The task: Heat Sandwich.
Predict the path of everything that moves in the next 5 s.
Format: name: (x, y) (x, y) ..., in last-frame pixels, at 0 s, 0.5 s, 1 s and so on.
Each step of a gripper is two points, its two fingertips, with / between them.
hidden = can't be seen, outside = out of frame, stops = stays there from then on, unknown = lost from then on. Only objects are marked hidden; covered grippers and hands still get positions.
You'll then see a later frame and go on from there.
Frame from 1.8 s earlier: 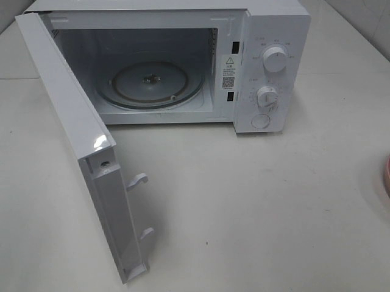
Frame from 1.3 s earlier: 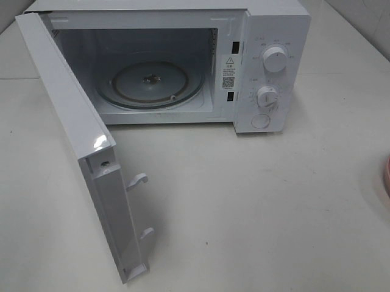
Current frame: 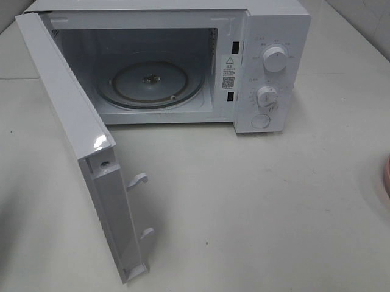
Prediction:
white microwave door: (83, 144) (83, 144) (83, 144) (95, 129) (116, 105) (137, 81) (141, 76) (141, 76) stops
left gripper: outside outside (34, 101)/(35, 136) (57, 97)/(61, 131) (95, 90)/(104, 123) (134, 83)/(146, 114) (169, 75)/(186, 103) (201, 68)/(221, 94) (215, 68)/(236, 92) (222, 66)/(244, 90) (217, 67)/(240, 91)

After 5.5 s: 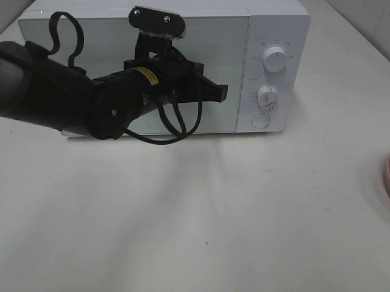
left gripper: (202, 69)/(226, 92) (191, 91)/(212, 117) (138, 113)/(156, 143) (85, 134)/(99, 168) outside outside outside outside outside outside outside

